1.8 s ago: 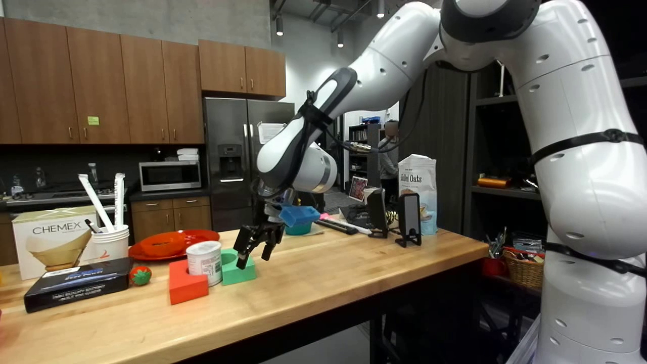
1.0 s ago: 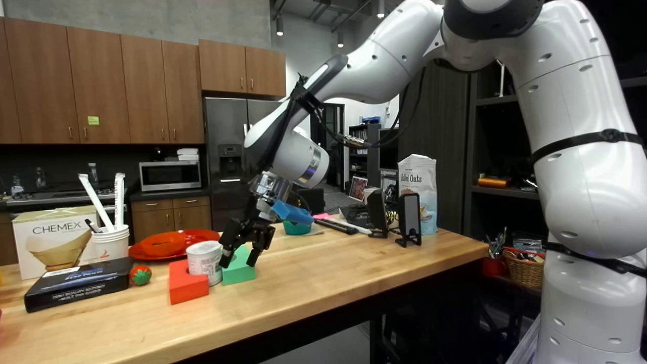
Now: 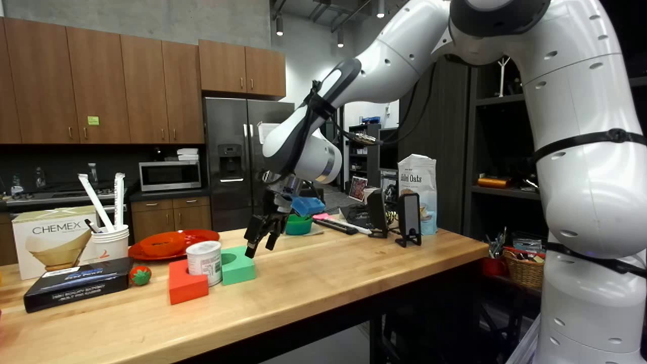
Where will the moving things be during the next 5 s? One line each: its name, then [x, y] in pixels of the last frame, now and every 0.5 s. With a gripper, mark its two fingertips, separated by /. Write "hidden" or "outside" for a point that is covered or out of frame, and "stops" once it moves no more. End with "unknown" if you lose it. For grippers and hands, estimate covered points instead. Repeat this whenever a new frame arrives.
green foam block: [237, 266] [237, 266] [237, 266] [237, 266] [237, 266] [237, 266] [235, 267] [229, 269] [224, 271] [221, 273] [217, 275]
gripper: [267, 250]/[249, 258] [269, 261]/[251, 271] [255, 266]/[236, 276] [242, 269]/[221, 277] [243, 256]/[223, 263] [256, 255]/[239, 266] [259, 263]/[244, 276] [248, 262]/[230, 275] [237, 265]/[214, 274] [240, 268]/[215, 273] [236, 270]/[211, 269]

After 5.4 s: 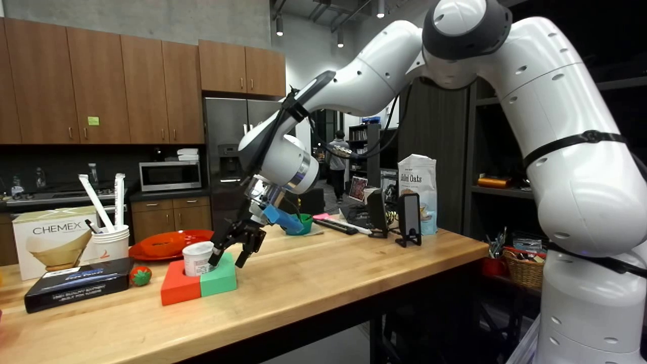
gripper: [236, 268]/[212, 266] [246, 243]/[226, 244] [260, 203]/[245, 207] [295, 175]/[286, 182] [337, 165]/[331, 172] [367, 158]/[366, 156] [382, 146]/[382, 141] [395, 141]/[395, 134] [398, 136]/[398, 128] stops

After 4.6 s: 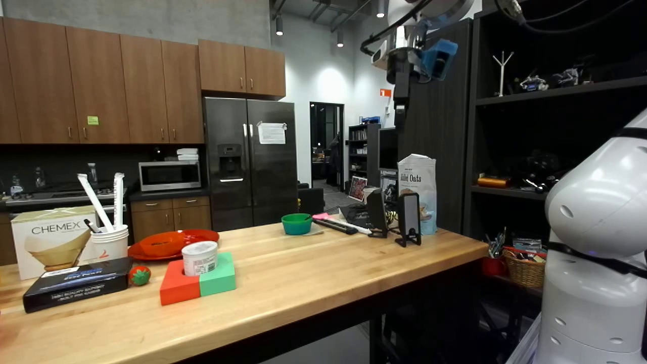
gripper: [398, 136]/[398, 129] [398, 136]/[398, 129] [398, 136]/[398, 129] [398, 138]/[398, 130] [398, 140]/[407, 130] [405, 143]/[429, 126] [382, 143]/[420, 119] [352, 156]/[416, 127] [354, 176]/[406, 149] [354, 174]/[383, 162] [363, 176]/[376, 183]

